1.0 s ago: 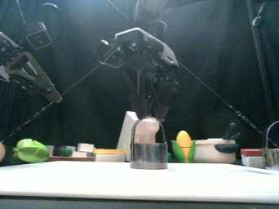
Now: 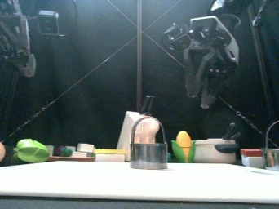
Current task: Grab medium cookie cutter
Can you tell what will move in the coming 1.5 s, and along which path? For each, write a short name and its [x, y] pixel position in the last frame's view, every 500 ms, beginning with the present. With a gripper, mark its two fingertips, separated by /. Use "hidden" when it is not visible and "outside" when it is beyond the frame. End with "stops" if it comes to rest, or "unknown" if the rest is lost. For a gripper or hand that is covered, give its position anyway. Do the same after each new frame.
left gripper: [28, 77]/[32, 76] [19, 76]/[22, 75] outside outside
right gripper: [192, 97]/[205, 108] [199, 104]/[211, 114] [204, 84]/[215, 99] [216, 89]/[226, 105]

